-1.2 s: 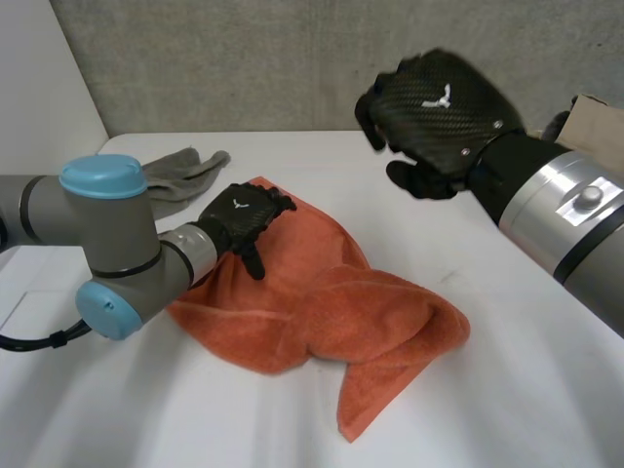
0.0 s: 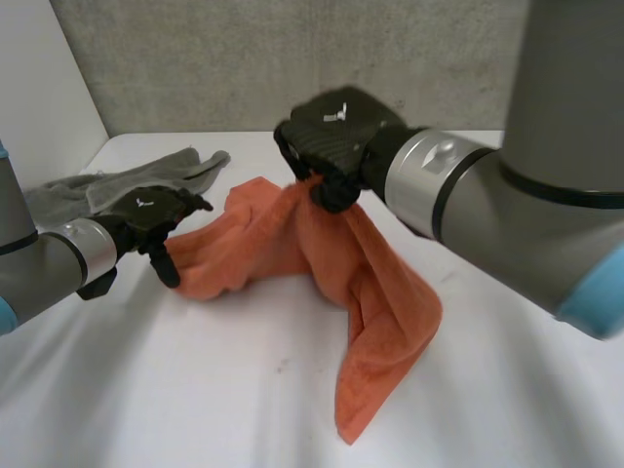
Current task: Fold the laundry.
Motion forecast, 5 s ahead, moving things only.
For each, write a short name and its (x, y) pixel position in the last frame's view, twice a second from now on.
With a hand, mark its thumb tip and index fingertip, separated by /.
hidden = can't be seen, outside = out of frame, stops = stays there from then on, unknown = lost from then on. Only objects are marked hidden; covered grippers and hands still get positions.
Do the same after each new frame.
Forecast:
orange towel: (320, 276) (321, 280) (322, 281) (316, 268) (324, 297) (315, 281) (306, 265) (299, 251) (299, 249) (307, 253) (331, 231)
left robot hand: (173, 283)/(210, 208) (179, 297)/(209, 242) (191, 309)/(213, 273) (227, 313)/(234, 291) (146, 206)/(153, 191) (149, 222)/(157, 208) (153, 239)/(160, 225) (154, 251)/(161, 237) (146, 242)/(151, 230) (136, 249)/(143, 236) (129, 280)/(142, 268)
right robot hand: (318, 195)/(303, 176) (335, 178)/(322, 158) (343, 157)/(332, 136) (319, 125)/(308, 101) (409, 263)/(392, 247) (405, 271)/(373, 242) (400, 278)/(354, 237) (396, 281)/(339, 237) (395, 270)/(342, 254) (485, 254)/(444, 235) (560, 296)/(519, 277)

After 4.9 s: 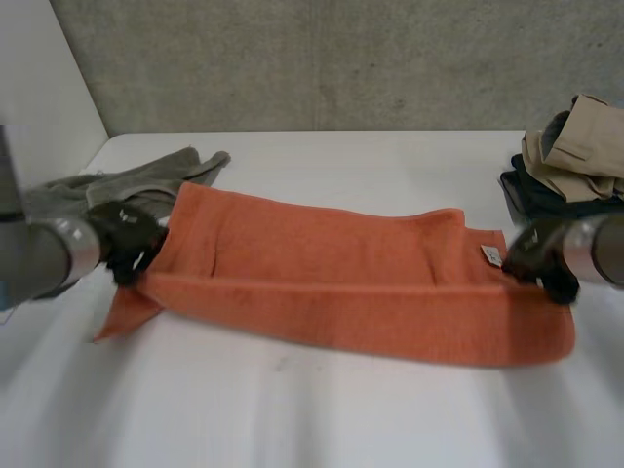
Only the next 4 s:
orange towel: (336, 279) (307, 39) (299, 187) (297, 218) (297, 219) stops
left robot hand: (129, 280)/(142, 268) outside (137, 284)/(150, 269) (135, 281)/(149, 267) (132, 279)/(148, 265) (130, 276)/(146, 263) (125, 298)/(158, 260) (136, 278)/(157, 255) (134, 264)/(149, 253)
right robot hand: (560, 296)/(519, 277) outside (500, 280)/(483, 258) (502, 280)/(485, 258) (505, 280)/(487, 258) (507, 280)/(489, 257) (508, 291)/(488, 270) (504, 300)/(483, 278) (503, 300)/(483, 279)

